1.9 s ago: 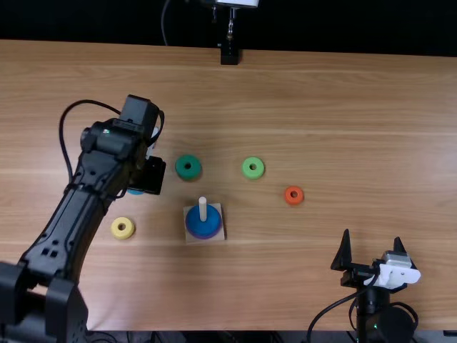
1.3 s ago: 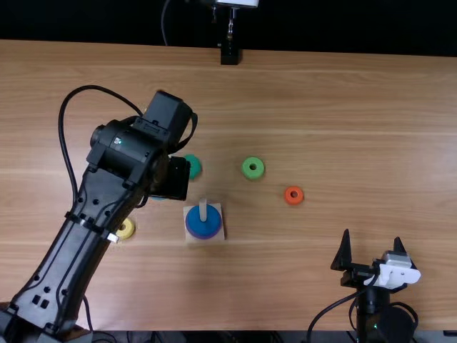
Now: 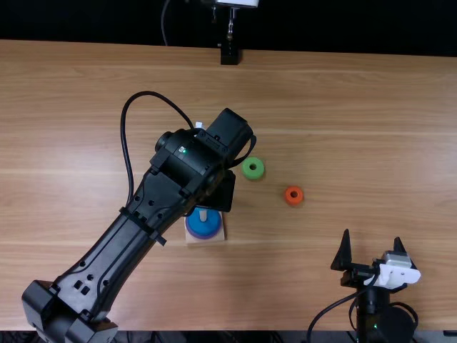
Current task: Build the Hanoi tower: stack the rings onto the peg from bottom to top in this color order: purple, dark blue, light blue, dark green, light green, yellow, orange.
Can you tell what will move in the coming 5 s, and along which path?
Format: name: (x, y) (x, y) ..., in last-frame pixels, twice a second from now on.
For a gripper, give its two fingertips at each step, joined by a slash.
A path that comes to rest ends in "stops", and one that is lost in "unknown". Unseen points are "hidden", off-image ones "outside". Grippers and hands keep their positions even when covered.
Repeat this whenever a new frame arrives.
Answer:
light blue ring: (202, 199) (203, 200) (202, 208) (202, 216) stops
robot's left gripper: (184, 191)/(218, 196) (186, 193)/(220, 197) (183, 200)/(217, 204) (187, 204)/(228, 208) (189, 165)/(234, 163) (163, 155)/(205, 167) (163, 150)/(201, 164) (163, 154)/(201, 168) (169, 157)/(195, 167) (169, 158)/(193, 167) (162, 154)/(188, 163)

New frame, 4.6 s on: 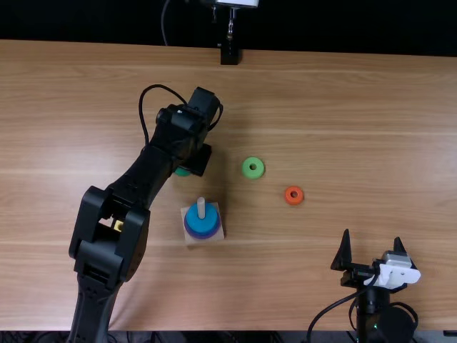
dark green ring: (184, 164) (178, 168) (172, 173) (184, 184) (199, 196) (201, 199) (201, 199) (202, 200) (203, 201) (202, 211) (201, 213)
robot's left gripper: (170, 155)/(194, 164) (159, 153)/(186, 161) (148, 157)/(179, 162) (170, 175)/(202, 180) (179, 192)/(211, 197) (180, 193)/(212, 197) (181, 192)/(213, 196) (183, 193)/(215, 196) (185, 194)/(217, 198) (185, 179)/(227, 183) (96, 135)/(146, 120)

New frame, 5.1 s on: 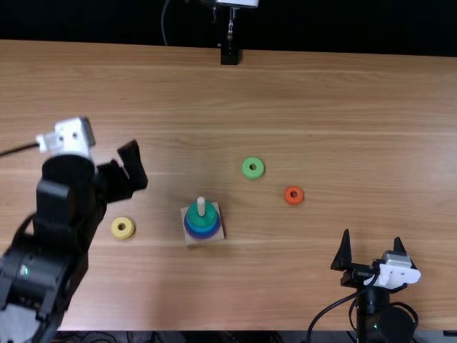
robot's left gripper: (85, 155)/(135, 142) (85, 211)/(128, 212) (80, 227)/(124, 228) stops
robot's right gripper: (347, 230)/(396, 236) (347, 230)/(396, 236) (347, 230)/(396, 236) (347, 230)/(396, 236) (347, 230)/(396, 236) (348, 229)/(396, 236) (357, 199)/(413, 201) (295, 146)/(346, 133) (251, 145)/(293, 132) (240, 154)/(278, 141) (232, 167)/(267, 152)

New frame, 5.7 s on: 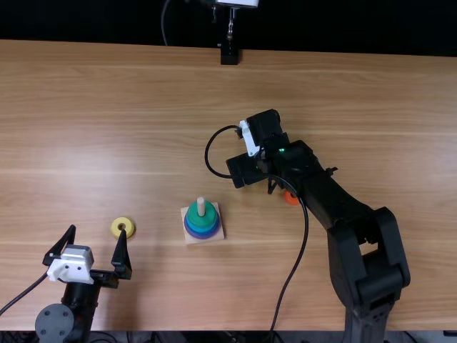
robot's right gripper: (231, 169)/(265, 154) (239, 166)/(258, 157) (242, 176)/(262, 167) (231, 172)/(253, 160) (213, 187)/(234, 170) (196, 190)/(217, 171) (191, 201)/(212, 181) (187, 205)/(207, 185) stops

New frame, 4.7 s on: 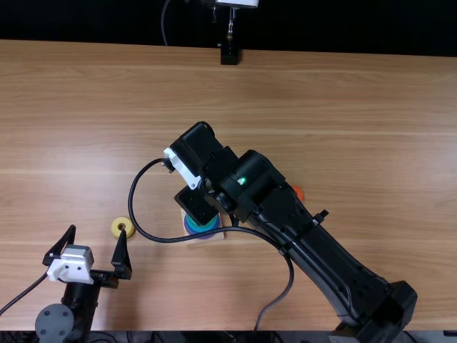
robot's left gripper: (77, 226)/(125, 231) (77, 226)/(125, 231) (77, 226)/(125, 231) (77, 226)/(125, 231) (77, 226)/(125, 231) (77, 226)/(125, 231) (77, 226)/(124, 231) (77, 226)/(124, 231) (76, 226)/(123, 230) (58, 212)/(111, 215) (48, 195)/(105, 197)
robot's right gripper: (184, 204)/(204, 185) (179, 206)/(205, 179) (211, 132)/(256, 106) (359, 117)/(421, 121) (372, 206)/(428, 216) (341, 231)/(390, 234) stops

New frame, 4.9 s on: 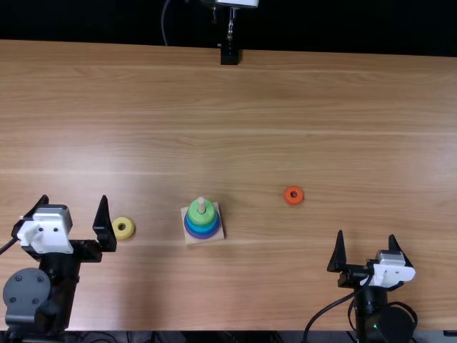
robot's left gripper: (50, 196)/(106, 196) (66, 195)/(123, 206) (84, 188)/(134, 201) (78, 211)/(124, 214) (83, 211)/(127, 213) (92, 217)/(136, 221) (94, 220)/(136, 224) (98, 221)/(139, 226) (108, 223)/(130, 224) (112, 211)/(135, 212) (122, 202)/(147, 203)

